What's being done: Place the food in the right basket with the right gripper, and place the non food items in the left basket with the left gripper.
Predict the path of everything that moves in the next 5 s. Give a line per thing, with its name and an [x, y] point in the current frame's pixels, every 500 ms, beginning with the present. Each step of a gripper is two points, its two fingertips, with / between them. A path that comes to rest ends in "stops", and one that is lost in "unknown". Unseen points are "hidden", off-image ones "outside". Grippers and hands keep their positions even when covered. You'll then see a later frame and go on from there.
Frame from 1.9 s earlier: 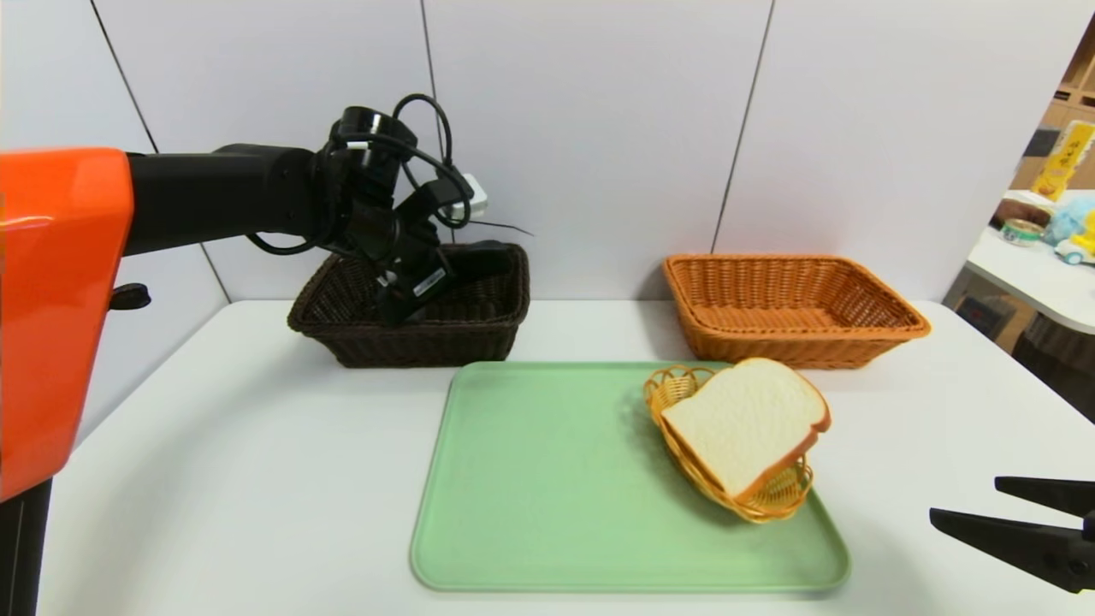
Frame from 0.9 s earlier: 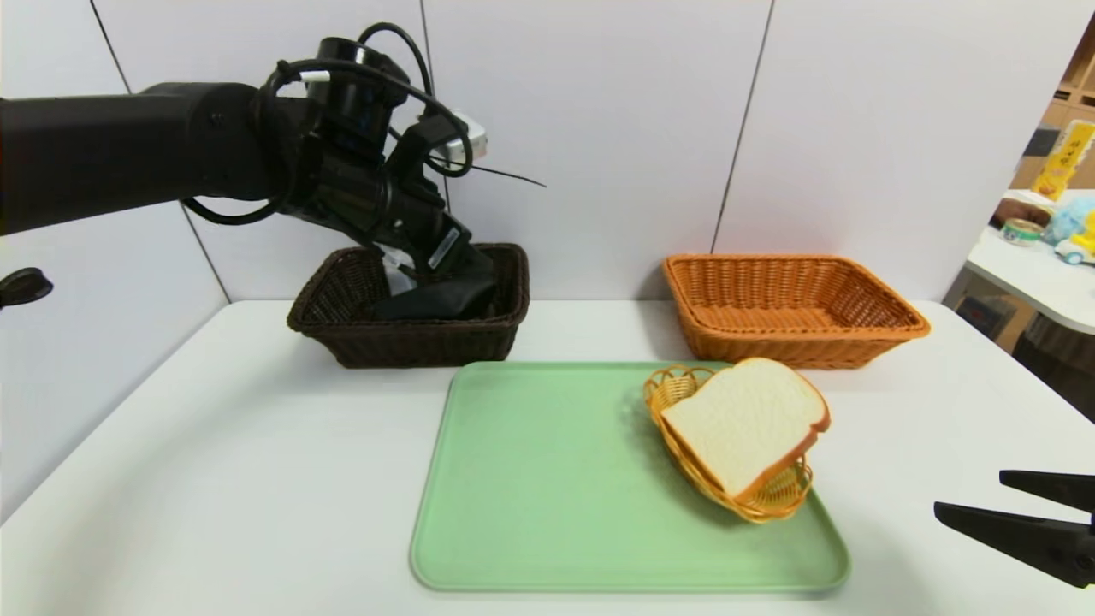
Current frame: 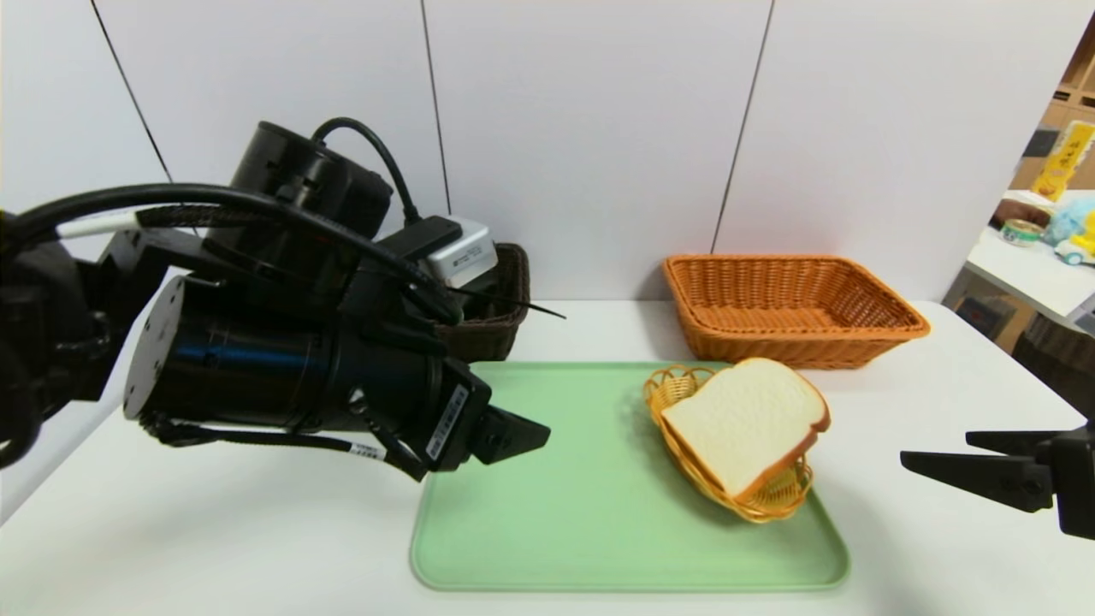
slice of white bread: [748, 424] [748, 424] [748, 424] [748, 424] [748, 424] [748, 424] [748, 424] [746, 424] [742, 424] [744, 418] [760, 379]
robot's left gripper: [462, 370]/[542, 427] [444, 400]/[519, 479] [432, 412]/[506, 496] [429, 416]/[502, 502] [427, 422]/[500, 508] [427, 425]/[499, 511] [425, 432]/[496, 518] stops
robot's right gripper: [918, 449]/[982, 428] [880, 401]/[942, 391] [834, 375]/[889, 378] [794, 387]/[841, 393] [776, 399]/[819, 406] [776, 392]/[815, 400] [774, 391]/[812, 400] [772, 397]/[807, 406] [785, 410]/[792, 411] [791, 405]/[794, 406] [807, 369]/[810, 369]

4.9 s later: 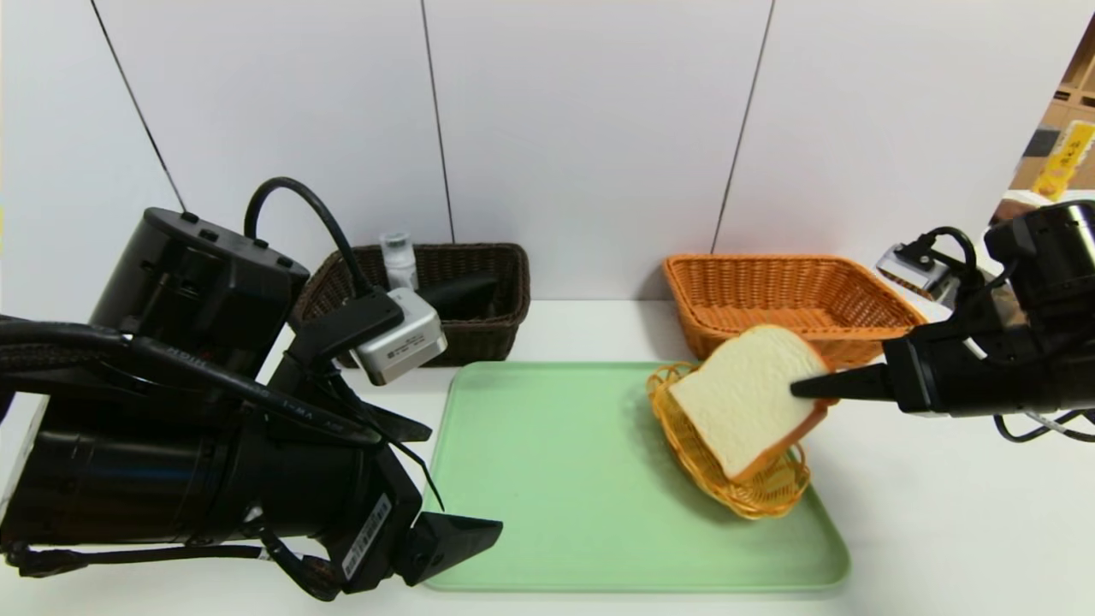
slice of white bread: [755, 399] [774, 325] [787, 267] [789, 239] [777, 259] [783, 282] [790, 297] stops
robot's left gripper: [423, 434]/[494, 522] [422, 434]/[493, 521] [422, 433]/[493, 520] [420, 433]/[492, 517] [416, 430]/[489, 513] [416, 430]/[489, 512] [413, 422]/[486, 501] [365, 361]/[442, 426] [263, 319]/[355, 364] [133, 298]/[254, 322] outside/[136, 336]
robot's right gripper: [803, 380]/[806, 380] [833, 312]/[835, 312] [854, 235]/[857, 237] [830, 228]/[832, 231] [809, 258]/[811, 260] [803, 258]/[818, 273] [819, 232]/[846, 260] [870, 171]/[902, 209] [906, 198]/[948, 229] [969, 246]/[1056, 257] [1085, 246]/outside

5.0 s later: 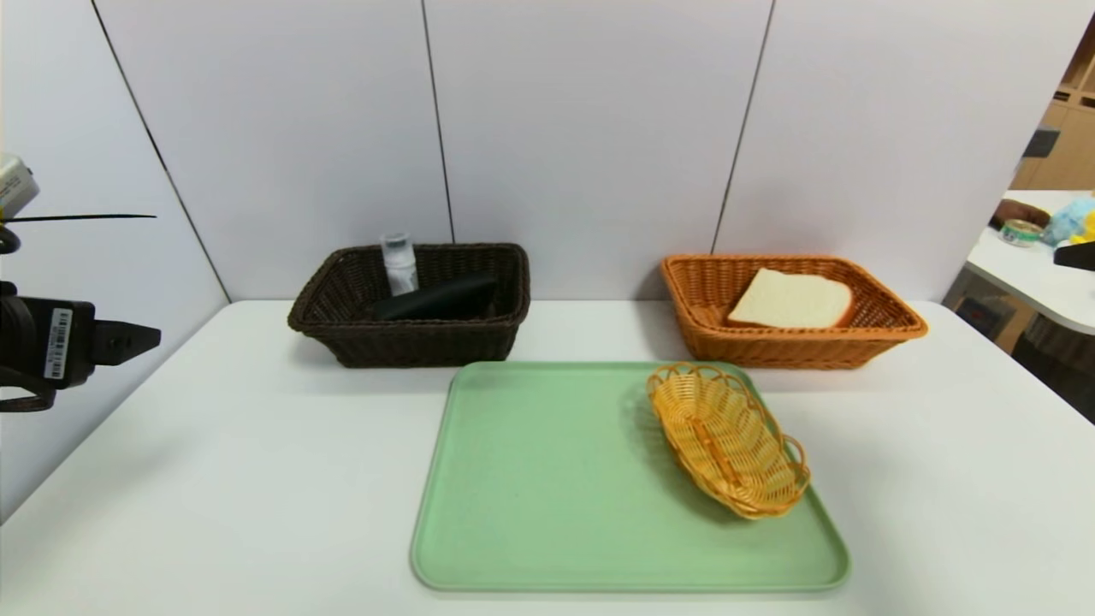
robot's left gripper: outside/[136, 336] outside/[71, 382] outside/[6, 454] outside outside outside outside outside outside outside outside
robot's right gripper: [1085, 246]/outside outside outside stops

